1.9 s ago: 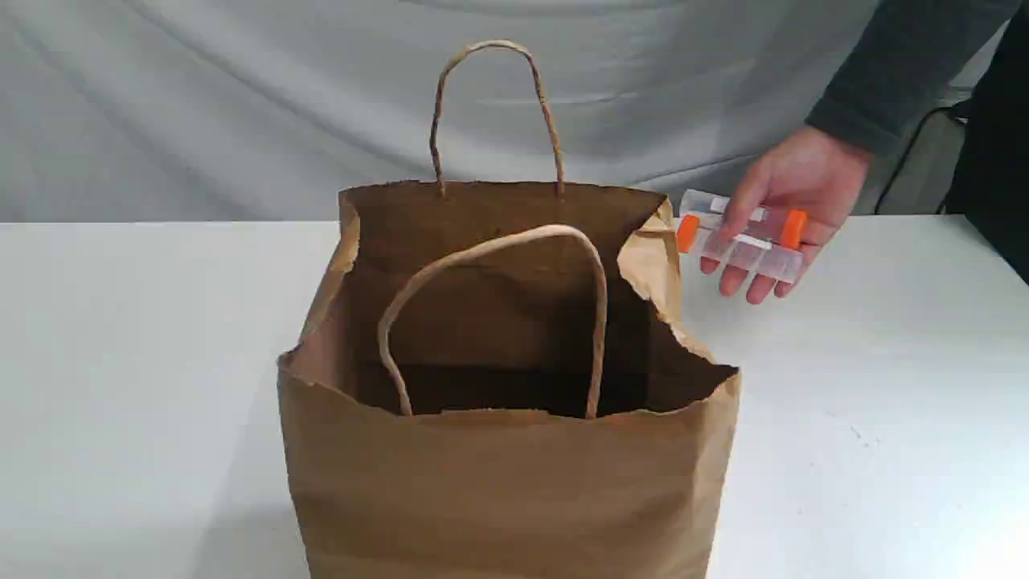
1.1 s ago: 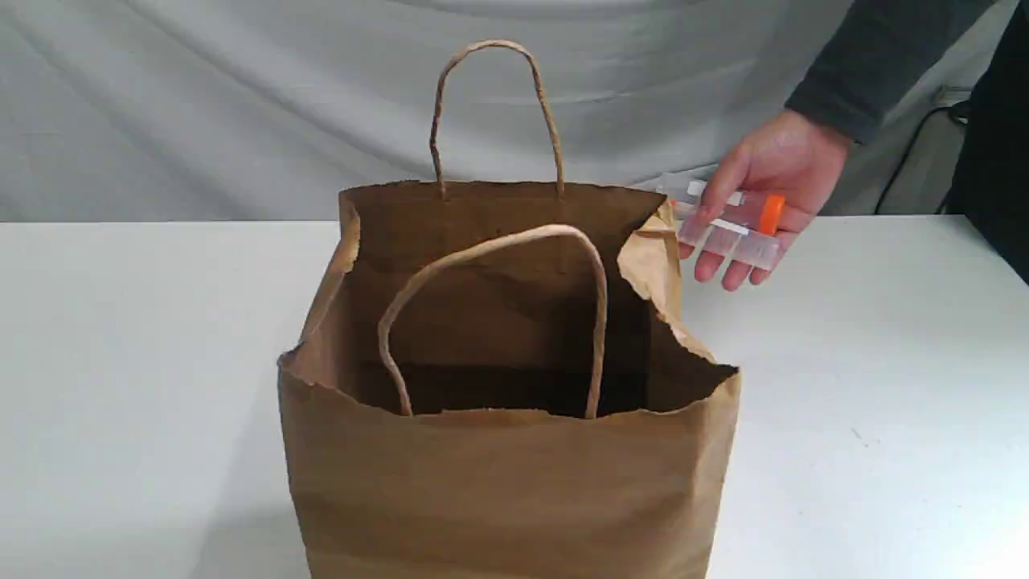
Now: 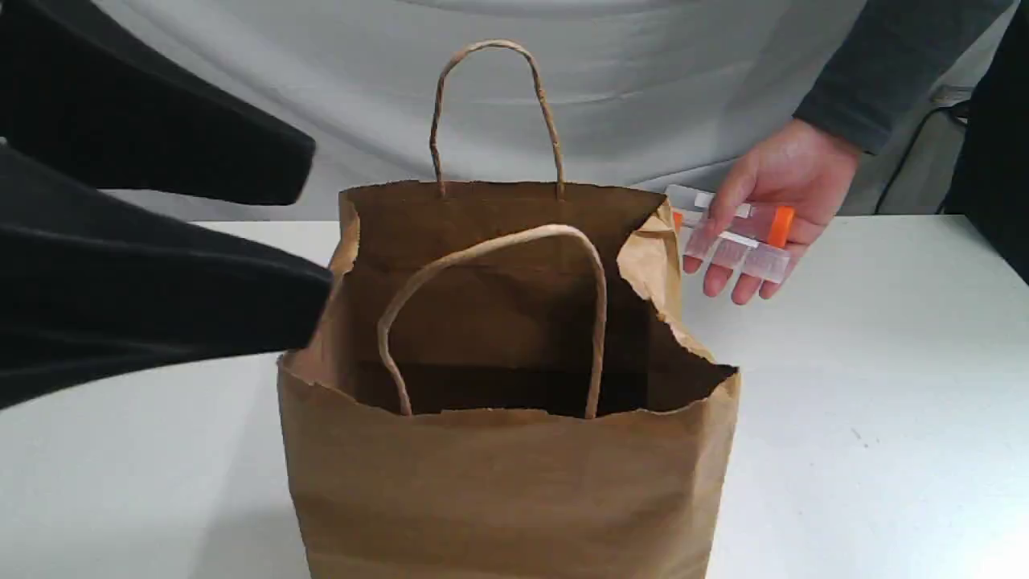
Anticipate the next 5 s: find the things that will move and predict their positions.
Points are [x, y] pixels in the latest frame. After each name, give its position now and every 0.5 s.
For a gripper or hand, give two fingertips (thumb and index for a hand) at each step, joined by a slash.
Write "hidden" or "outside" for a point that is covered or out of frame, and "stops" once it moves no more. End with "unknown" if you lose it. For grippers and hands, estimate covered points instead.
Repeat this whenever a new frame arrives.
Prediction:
brown paper bag: [508, 389] [508, 389] [508, 388] [508, 388] [508, 388] [508, 388] [506, 391] [506, 391] [506, 384] [508, 376] [463, 341]
clear tube with orange cap: [728, 248] [730, 248] [733, 248] [735, 248] [728, 240] [720, 235] [720, 239] [704, 230] [707, 235] [699, 230] [675, 217]
clear tube with orange cap: [732, 214] [733, 214] [735, 214] [736, 214] [731, 207] [724, 201] [725, 207] [710, 198] [714, 204] [709, 199] [690, 185]
left gripper: [322, 306]/[307, 169] [377, 297]/[366, 197] [433, 288]/[424, 226] [489, 280]/[482, 254] [489, 280]/[482, 254] [490, 282]/[482, 256] [487, 291]/[479, 266] [487, 293]/[479, 267] [487, 293]/[479, 267] [487, 273]/[481, 249] [498, 48]/[489, 23]
right gripper: outside outside outside outside outside outside [599, 155]/[611, 158] [577, 192]/[590, 191] [579, 207]/[588, 203] [563, 198]/[572, 195] [572, 124]/[580, 119]
human hand on the right: [711, 230]/[690, 267] [713, 231]/[692, 268] [716, 231]/[695, 268] [719, 232]/[698, 269] [712, 224]/[692, 260] [704, 218]/[684, 253] [704, 221]/[685, 260] [684, 215]/[678, 258] [688, 217]/[680, 262] [682, 209]/[664, 248] [672, 188]/[656, 227]

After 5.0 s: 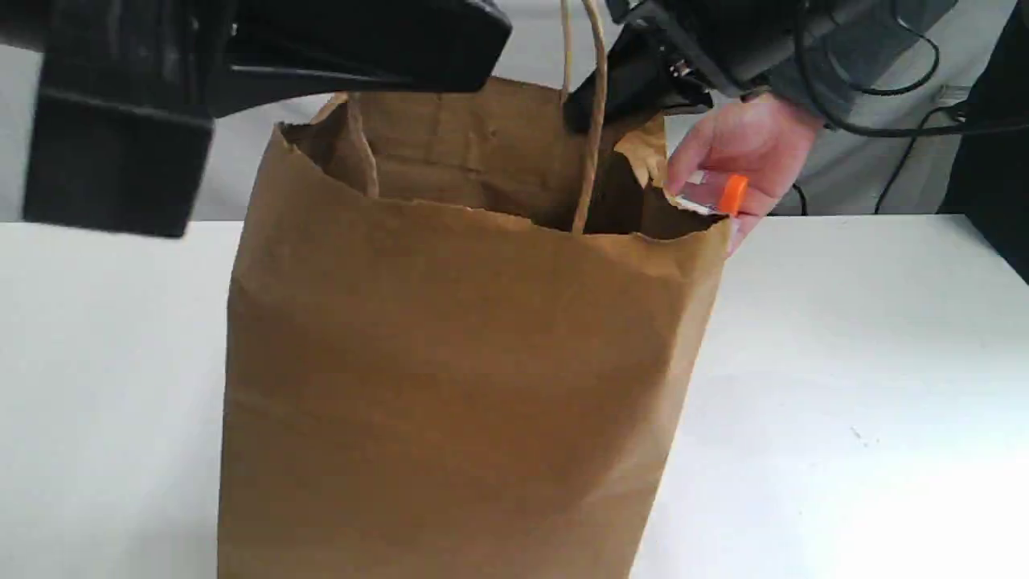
brown paper bag: [463, 341] [399, 345] [386, 342] [401, 349] [447, 330] [535, 339] [547, 365] [553, 378] [527, 376] stops
clear tube with orange cap: [675, 217] [579, 126] hidden hidden hidden hidden hidden hidden hidden hidden hidden
clear tube with orange cap: [690, 185] [597, 96] [534, 20] hidden hidden hidden hidden hidden hidden hidden hidden
left gripper: [498, 48]/[489, 23] outside outside outside [486, 19]/[478, 3] [498, 174]/[487, 154] [501, 175]/[488, 156] [518, 226]/[497, 203] [542, 232]/[483, 175] [546, 232]/[470, 161] [532, 201]/[453, 127]
right gripper: [572, 124]/[580, 119] [574, 156]/[583, 157] [579, 159]/[589, 161] [578, 158]/[587, 161] [548, 127]/[556, 122] [576, 122]/[585, 119] [583, 161]/[592, 156] [590, 188]/[600, 184] [584, 190]/[594, 185] [581, 187]/[594, 183] [585, 170]/[608, 172]
human hand on the right: [672, 188]/[656, 227] [580, 104]/[557, 145] outside [592, 8]/[608, 32] outside outside outside outside outside outside outside

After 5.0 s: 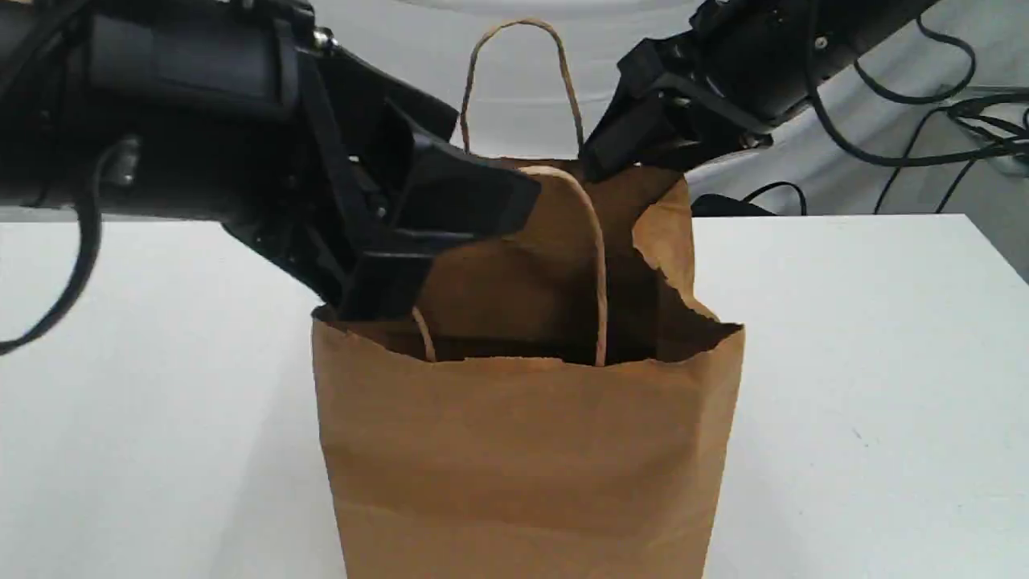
left gripper: [532, 201]/[453, 127] [396, 244]/[342, 164] outside outside outside outside outside outside outside outside outside
right gripper: [585, 170]/[608, 172] [677, 111]/[717, 109] outside outside outside outside outside outside outside outside outside

